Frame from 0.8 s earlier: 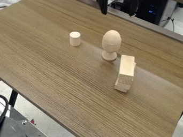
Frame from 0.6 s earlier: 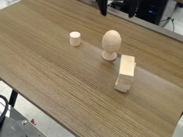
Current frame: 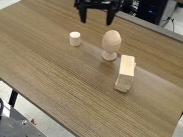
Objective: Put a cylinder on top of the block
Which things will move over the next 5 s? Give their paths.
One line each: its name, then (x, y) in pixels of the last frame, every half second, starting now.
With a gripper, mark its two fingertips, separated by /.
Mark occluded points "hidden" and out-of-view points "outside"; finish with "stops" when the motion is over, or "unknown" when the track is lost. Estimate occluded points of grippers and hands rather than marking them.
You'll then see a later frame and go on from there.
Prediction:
small wooden cylinder: (75, 39) (75, 39) (75, 39) (75, 39) (83, 29) (92, 18) (103, 17) (114, 34) (126, 51) (127, 53) (128, 54)
black robot gripper: (84, 23)/(108, 25) (76, 27)/(98, 28) (70, 32)/(91, 33) (67, 37)/(88, 38) (75, 31)/(94, 32) (84, 23)/(101, 22) (94, 24)/(111, 24) (105, 41)/(122, 42) (115, 57)/(134, 60) (117, 59)/(135, 62) (118, 60)/(136, 63)

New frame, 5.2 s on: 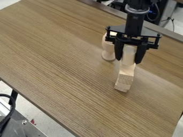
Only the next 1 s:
small wooden cylinder: (129, 55) (129, 57) (128, 59)
black robot gripper: (119, 60)/(137, 64) (118, 61)/(138, 65) (117, 59)/(141, 64)

